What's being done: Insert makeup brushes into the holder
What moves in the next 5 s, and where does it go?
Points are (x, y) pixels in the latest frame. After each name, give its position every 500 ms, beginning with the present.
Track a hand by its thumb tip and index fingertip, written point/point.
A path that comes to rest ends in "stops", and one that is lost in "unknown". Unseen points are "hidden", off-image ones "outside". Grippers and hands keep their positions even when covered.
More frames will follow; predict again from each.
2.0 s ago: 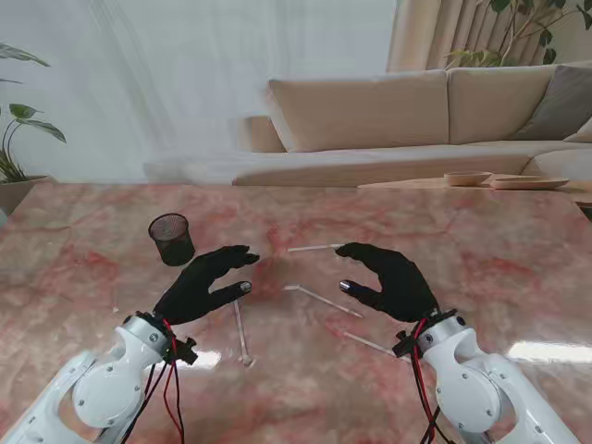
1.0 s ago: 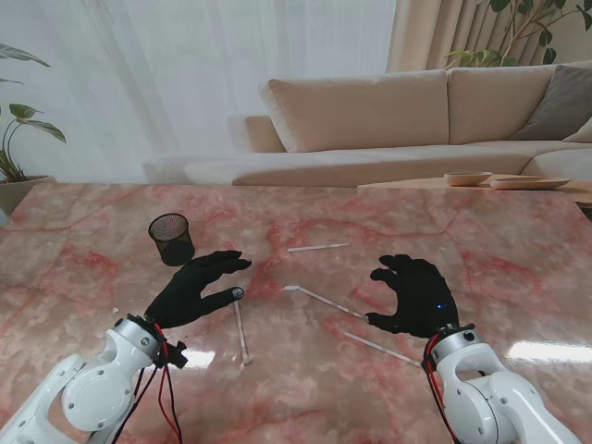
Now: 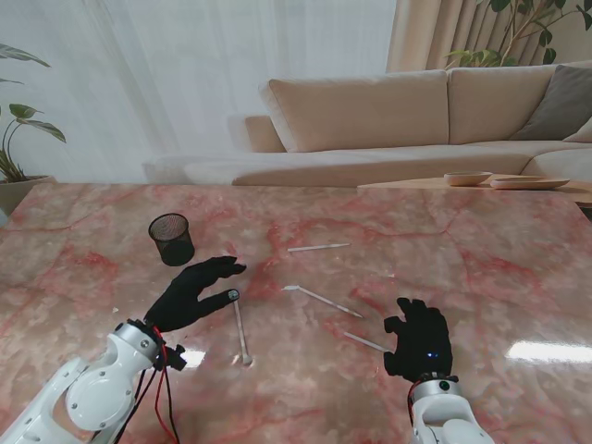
pale pink makeup brush: (383, 350) (383, 350) (382, 352) (382, 353) (382, 352) (386, 341) (368, 325) (340, 307) (313, 298) (301, 299) (299, 298)
left hand: (236, 295)/(244, 267) (234, 295)/(242, 268) (234, 297)/(242, 269) (232, 297)/(240, 270) (230, 297)/(239, 270) (232, 297)/(241, 271) (242, 299)/(249, 277) (262, 293)/(269, 282) (284, 290)/(288, 288) (293, 290)/(287, 297) (299, 295)/(291, 303)
right hand: (387, 358)/(387, 327) (383, 366)/(384, 343) (382, 362)/(383, 346) (380, 363)/(382, 347) (379, 361)/(381, 345) (387, 350)/(386, 334) (374, 331)/(365, 314) (350, 309)/(338, 294) (326, 294)/(312, 281) (312, 292)/(298, 281) (309, 292)/(295, 280)

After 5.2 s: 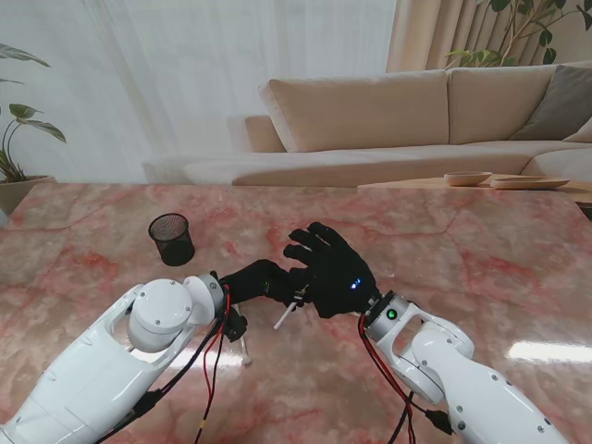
pale pink makeup brush: (298, 298) (298, 298) (298, 298) (298, 293) (285, 276) (253, 236) (192, 206) (142, 192) (136, 190) (152, 191) (160, 198)
left hand: (301, 296)/(292, 305) (302, 298)/(293, 306) (302, 298)/(292, 305) (300, 295)/(291, 302) (288, 283)/(280, 288) (257, 246)/(251, 252) (197, 216)/(191, 217) (149, 201)/(142, 200) (143, 199)/(136, 197) (158, 199)/(152, 197) (167, 207)/(160, 203)
right hand: (308, 292)/(294, 280) (307, 292)/(294, 281) (306, 292)/(293, 280) (305, 289)/(288, 270) (309, 283)/(289, 249) (328, 279)/(312, 235) (346, 293)/(336, 252) (359, 306)/(352, 267) (362, 310)/(355, 271) stops

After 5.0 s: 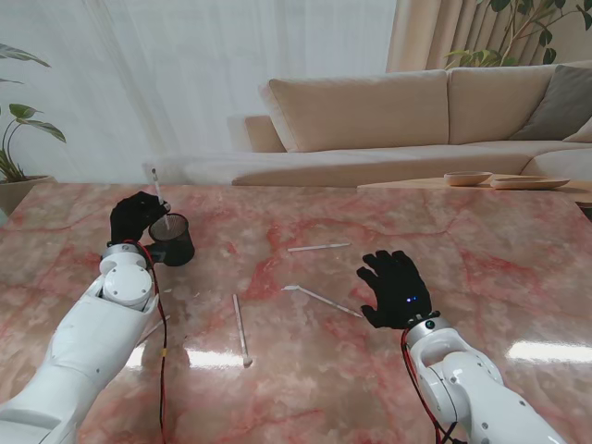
pale pink makeup brush: (161, 199) (164, 209) (165, 227) (164, 237) stops
left hand: (167, 207)/(161, 203) (169, 214)/(163, 209) (169, 220)/(167, 212) (168, 218)/(167, 204) (169, 212)/(169, 191) (188, 226)/(192, 192) (224, 267)/(230, 227) (233, 278)/(239, 240) (241, 288)/(248, 251) (242, 290)/(248, 255) (237, 289)/(243, 254)
right hand: (364, 309)/(359, 271) (363, 308)/(359, 270) (363, 307)/(359, 269) (364, 306)/(360, 268) (364, 304)/(361, 266) (367, 301)/(366, 263) (359, 305)/(366, 266) (354, 314)/(360, 282) (350, 324)/(354, 299) (349, 322)/(353, 304) (349, 321)/(352, 305)

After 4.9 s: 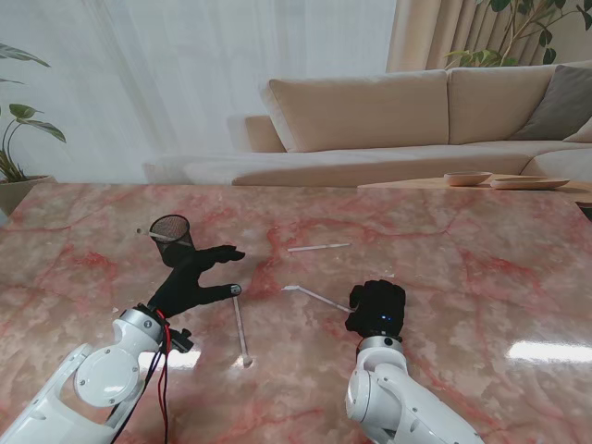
pale pink makeup brush: (329, 302) (329, 302) (329, 307) (329, 311) (330, 304) (327, 299) (320, 297) (314, 294) (310, 294) (303, 296) (302, 297)
left hand: (239, 290)/(244, 254) (232, 289)/(237, 254) (232, 290)/(237, 256) (235, 292)/(240, 260) (248, 296)/(255, 268) (272, 299)/(281, 274) (288, 301)/(299, 280) (304, 303)/(317, 286) (306, 302)/(314, 294) (304, 303)/(307, 298) (304, 305)/(305, 299)
right hand: (349, 321)/(352, 305) (348, 321)/(350, 305) (349, 322)/(351, 307) (351, 321)/(352, 306) (352, 308)/(352, 293) (351, 298)/(348, 285) (345, 292)/(340, 281) (339, 287)/(333, 277) (334, 286)/(328, 277) (331, 286)/(326, 277) (327, 285)/(322, 277)

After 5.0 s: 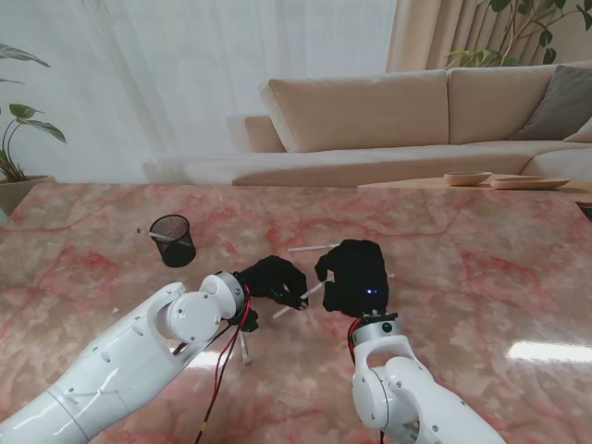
pale pink makeup brush: (302, 297) (301, 296) (302, 298) (302, 299) (304, 294) (303, 292) (301, 287) (277, 267) (237, 236) (198, 205) (170, 196)
left hand: (304, 305)/(305, 299) (303, 304)/(304, 298) (303, 303)/(304, 297) (302, 306)/(302, 298) (302, 303)/(303, 294) (301, 300)/(301, 291) (299, 295)/(299, 285) (276, 276)/(275, 266) (237, 246)/(233, 236) (197, 217)/(191, 207) (172, 204)/(166, 196)
right hand: (327, 285)/(322, 277) (329, 285)/(323, 277) (330, 286)/(324, 278) (327, 285)/(321, 276) (324, 283)/(319, 263) (321, 285)/(318, 251) (314, 292)/(319, 248) (314, 293)/(325, 246) (322, 292)/(334, 249) (330, 291)/(342, 251) (334, 294)/(343, 256)

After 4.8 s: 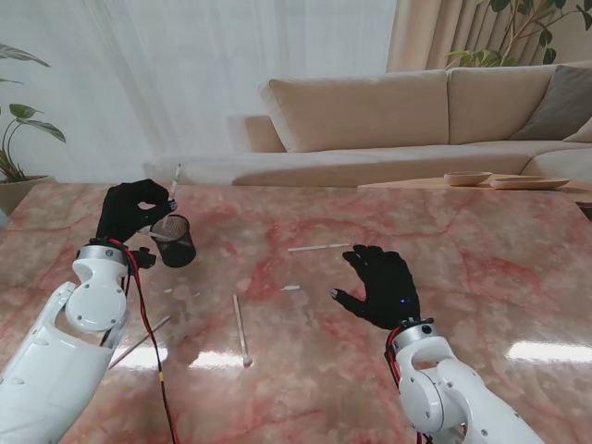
pale pink makeup brush: (172, 196) (166, 195) (164, 196) (166, 203) (168, 215) (166, 229) (165, 235) stops
left hand: (174, 205)/(167, 196) (169, 203)/(163, 196) (168, 204)/(161, 197) (170, 209)/(163, 204) (171, 215)/(166, 208) (171, 216)/(168, 205) (175, 210)/(172, 186) (200, 223)/(204, 185) (236, 256)/(246, 211) (253, 274)/(262, 230) (254, 277)/(263, 235)
right hand: (334, 293)/(344, 254) (333, 295)/(342, 259) (332, 296)/(342, 262) (332, 298)/(342, 264) (333, 297)/(344, 264) (335, 297)/(344, 263) (338, 294)/(348, 259) (349, 290)/(356, 246) (358, 275)/(358, 229) (352, 259)/(345, 224) (345, 253)/(339, 223)

